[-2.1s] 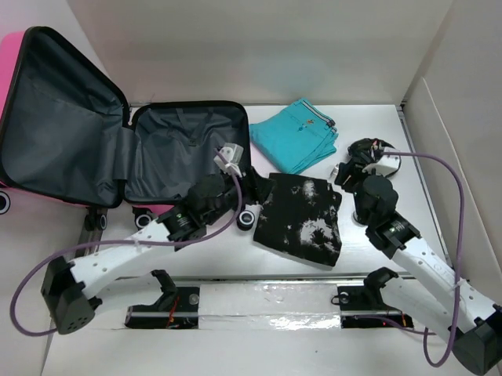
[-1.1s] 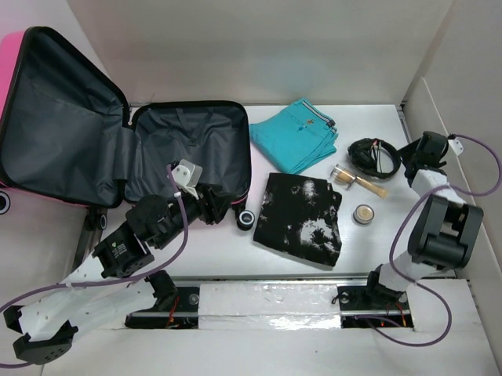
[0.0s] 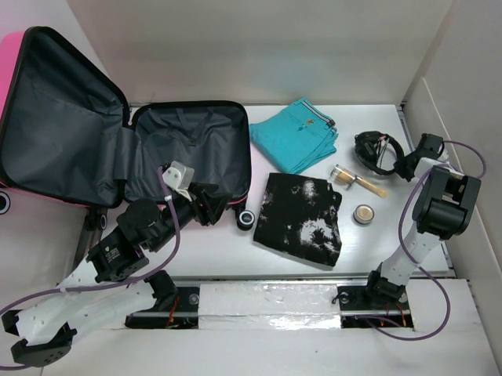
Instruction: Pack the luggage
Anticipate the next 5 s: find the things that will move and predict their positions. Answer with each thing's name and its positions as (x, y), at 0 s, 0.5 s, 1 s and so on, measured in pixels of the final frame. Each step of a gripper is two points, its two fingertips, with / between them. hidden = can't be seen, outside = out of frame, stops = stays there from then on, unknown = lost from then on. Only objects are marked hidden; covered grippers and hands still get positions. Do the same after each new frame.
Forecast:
black headphones: (379, 153) (345, 122) (207, 149) (199, 173) stops
small glass foundation bottle: (342, 176) (342, 176) hidden (342, 176) (342, 176) (340, 180) (339, 184) (346, 185) (355, 185) (354, 180) (350, 177)
robot's left gripper: (220, 186)/(232, 193) (216, 184)/(229, 190) (207, 182)/(220, 188) (207, 182)/(220, 187) (210, 183)/(223, 188) stops
robot's right gripper: (398, 171)/(398, 171) (369, 116)/(369, 116) (233, 140)/(233, 140) (263, 130)/(264, 130) (340, 159)/(360, 166) (328, 167)/(351, 170) (326, 174)/(347, 176) (335, 169)/(355, 175) (343, 175)/(364, 182) (344, 180)/(364, 186) (348, 176)/(357, 179)

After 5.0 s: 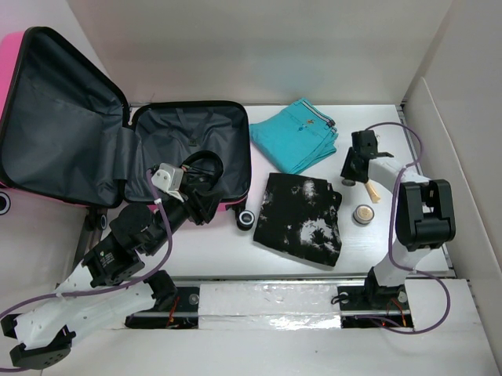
small glass foundation bottle: (350, 177) (275, 141) (192, 164) stops
beige cosmetic tube: (370, 189) hidden hidden (370, 189) (367, 188) (350, 179) (271, 166) (171, 171) (151, 179) stops
small round powder jar: (363, 214) (363, 214) (363, 214) (363, 214) (363, 214) (363, 214) (363, 214) (363, 214) (363, 214) (362, 213) (337, 199)
robot's left gripper: (212, 184)/(225, 190) (212, 184)/(224, 190) (211, 184)/(224, 190) (212, 184)/(224, 190) (208, 185)/(220, 191) (204, 185)/(216, 193) (204, 185)/(216, 192) (203, 185)/(215, 191) (205, 186)/(217, 193) (200, 188)/(211, 196) (191, 189)/(202, 198)
robot's right gripper: (348, 176)/(357, 179) (272, 147)/(282, 148) (286, 133)/(293, 134) (363, 174)/(379, 185) (361, 180)/(374, 187) (367, 180)/(369, 181) (267, 145)/(269, 145) (283, 141)/(287, 142) (370, 189)/(389, 209) (353, 204)/(373, 220) (345, 201)/(361, 211)

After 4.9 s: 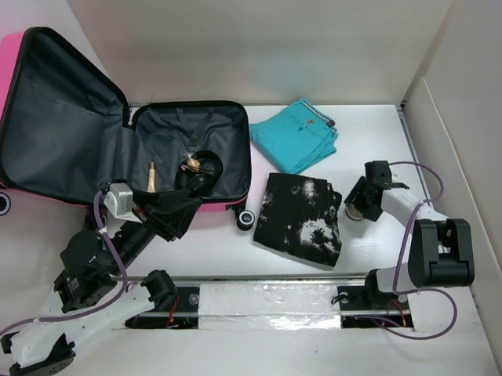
small round powder jar: (355, 211) (265, 153) (213, 138) (227, 145) (225, 144) hidden (224, 144) stops
folded turquoise garment: (295, 136) (295, 136) (295, 136) (295, 136) (295, 136) (299, 137) (318, 141) (328, 144) (330, 144) (332, 144) (334, 143)
robot's left gripper: (191, 189)/(202, 198) (193, 188)/(204, 196) (197, 185)/(209, 192) (203, 181)/(212, 184) (235, 183)/(237, 184) (252, 151)/(268, 152) (271, 147)/(285, 146) (296, 141)/(311, 139) (283, 151)/(301, 146) (296, 154)/(307, 150) (303, 148)/(305, 148)
robot's right gripper: (350, 206)/(365, 216) (265, 135)/(282, 140) (206, 134)/(223, 135) (229, 120)/(242, 122) (318, 127)/(334, 135) (321, 135)/(334, 145) (335, 147)/(335, 147) (353, 146)/(359, 160) (367, 124)/(377, 140) (357, 123)/(372, 133) (355, 131)/(372, 137)

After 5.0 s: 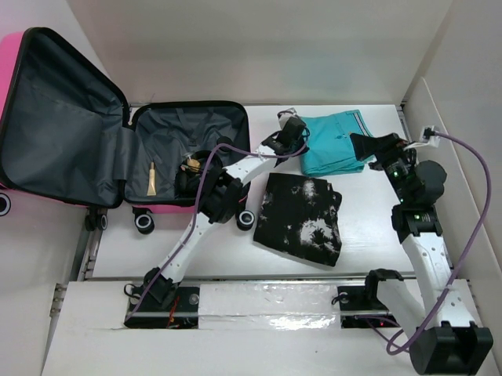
folded turquoise garment: (334, 143) (295, 135) (235, 135) (200, 146) (188, 151) stops
folded black and white garment: (299, 218) (299, 218) (299, 218) (299, 218) (299, 218) (299, 218) (300, 215) (300, 214) (304, 208) (315, 194) (318, 190)
robot's left gripper: (303, 148)/(305, 147) (270, 105)/(273, 105) (203, 119)/(206, 118) (151, 146)/(154, 145) (140, 151)/(157, 140) (256, 138)/(258, 138) (239, 191)/(247, 192) (240, 198)/(248, 199) (250, 200)/(260, 202) (271, 196)/(290, 197) (284, 214)/(306, 212)
robot's right gripper: (353, 133)/(369, 138) (345, 143)/(361, 149) (341, 145)/(357, 152) (336, 147)/(353, 153) (338, 151)/(339, 151) (319, 176)/(340, 181) (297, 182)/(321, 180) (280, 187)/(299, 175) (305, 171)/(308, 171) (328, 147)/(349, 156) (329, 130)/(352, 136)

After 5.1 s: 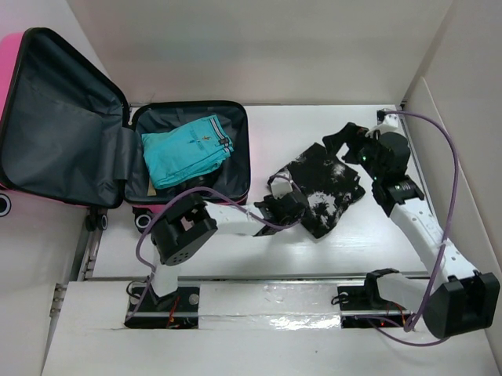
folded black and white garment: (318, 190) (320, 184) (307, 169) (237, 131) (199, 136) (182, 142) (178, 146) (177, 146) (177, 146) (177, 146) (182, 143)
pink wheeled suitcase: (119, 136) (119, 136) (119, 136) (119, 136) (119, 136) (119, 136) (119, 136) (119, 136) (119, 136) (125, 134) (129, 131)
robot's left gripper: (286, 214)/(308, 211) (293, 199)/(297, 198) (288, 171)/(291, 171) (220, 128)/(224, 127) (154, 145)/(157, 144) (144, 164)/(149, 161) (115, 166)/(125, 156) (66, 189)/(67, 186) (61, 213)/(70, 192) (63, 192)/(65, 189) (112, 178)/(115, 176)
robot's right gripper: (326, 136)/(349, 141) (333, 140)/(356, 141) (328, 153)/(351, 156) (328, 162)/(351, 167) (324, 163)/(347, 168) (327, 166)/(340, 168) (331, 167)/(331, 167) (309, 171)/(311, 171) (298, 174)/(310, 172) (295, 176)/(307, 173) (290, 181)/(304, 179)

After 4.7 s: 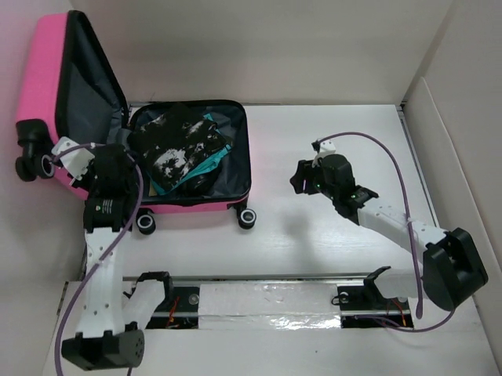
black headphones: (199, 173) (206, 168) (212, 163) (212, 163) (212, 163) (212, 163) (212, 163) hidden hidden hidden hidden
beige cosmetic tube: (151, 179) hidden hidden hidden (166, 172) (166, 172) (166, 172) hidden hidden hidden hidden
folded turquoise garment: (187, 155) (194, 150) (200, 146) (200, 146) (200, 146) (200, 146) (200, 146) hidden hidden hidden hidden
folded black and white garment: (177, 146) (184, 141) (191, 137) (191, 137) (191, 137) (191, 137) (191, 137) hidden hidden hidden hidden
pink wheeled suitcase: (130, 132) (129, 131) (129, 132) (129, 132) (129, 132) (129, 130) (131, 126) (163, 129) (191, 137) (214, 154) (233, 163)
robot's left gripper: (91, 177)/(93, 174) (126, 175)/(129, 173) (165, 169)/(167, 168) (117, 199)/(136, 178) (88, 218)/(101, 196) (56, 203)/(69, 177) (65, 174)/(66, 171) (150, 161)/(154, 158) (236, 183)/(255, 183) (173, 130)/(193, 118) (143, 181)/(150, 170)
robot's right gripper: (292, 178)/(306, 176) (287, 181)/(302, 178) (264, 165)/(283, 163) (254, 161)/(266, 158) (257, 164)/(261, 163) (257, 164)/(261, 163) (257, 164)/(260, 164) (254, 163)/(258, 162) (254, 171)/(258, 170) (276, 187)/(280, 186) (310, 188)/(312, 187)

